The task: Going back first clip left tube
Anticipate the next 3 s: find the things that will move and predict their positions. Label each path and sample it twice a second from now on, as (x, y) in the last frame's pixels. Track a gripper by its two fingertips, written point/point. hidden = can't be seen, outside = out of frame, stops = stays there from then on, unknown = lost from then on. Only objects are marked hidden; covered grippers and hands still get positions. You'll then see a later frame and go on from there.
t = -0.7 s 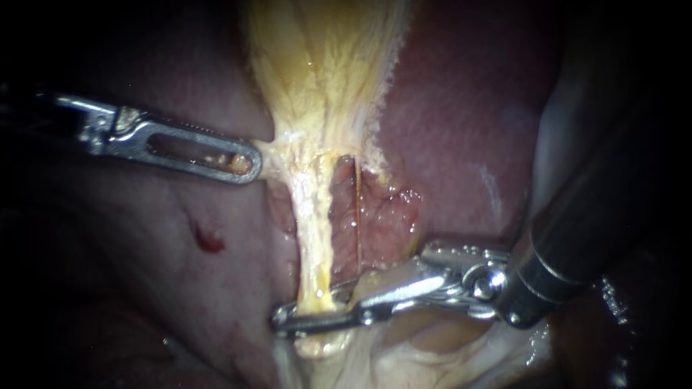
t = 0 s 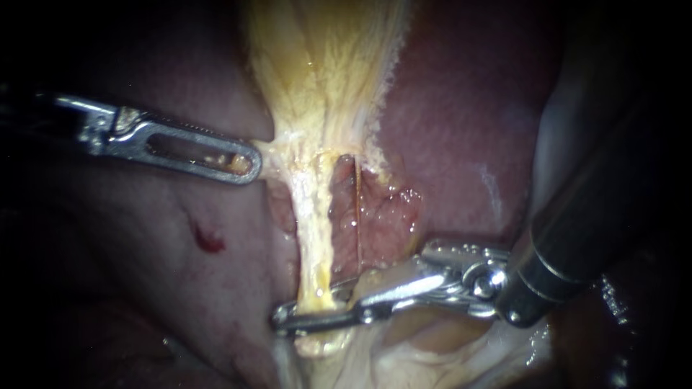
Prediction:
white surgical clip: (308, 317) (308, 294) (311, 277) (314, 283) (316, 282) stops
left gripper: (261, 166)/(257, 170) (261, 168)/(257, 171) (261, 168)/(257, 171) (259, 168)/(256, 171) (270, 171)/(266, 174) (289, 177)/(285, 180) (308, 183)/(304, 186)
right gripper: (277, 313)/(275, 327) (276, 285)/(275, 339) (283, 252)/(281, 308) (322, 234)/(324, 294) (357, 220)/(363, 284) (380, 204)/(386, 270) (402, 188)/(409, 256)

